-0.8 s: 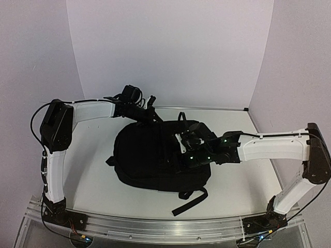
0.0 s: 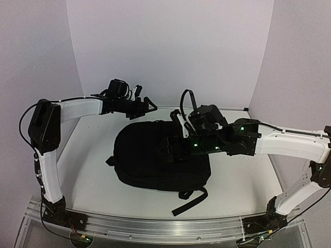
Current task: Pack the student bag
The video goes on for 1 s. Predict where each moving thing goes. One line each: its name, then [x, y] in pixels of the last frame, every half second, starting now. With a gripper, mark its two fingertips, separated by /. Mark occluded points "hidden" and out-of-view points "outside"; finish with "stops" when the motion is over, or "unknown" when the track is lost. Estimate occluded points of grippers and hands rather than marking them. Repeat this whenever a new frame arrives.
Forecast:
robot's left gripper: [145, 114]/[156, 109] [110, 113]/[122, 104] [63, 116]/[73, 103]
robot's right gripper: [156, 152]/[176, 148] [186, 119]/[206, 121] [240, 113]/[257, 121]

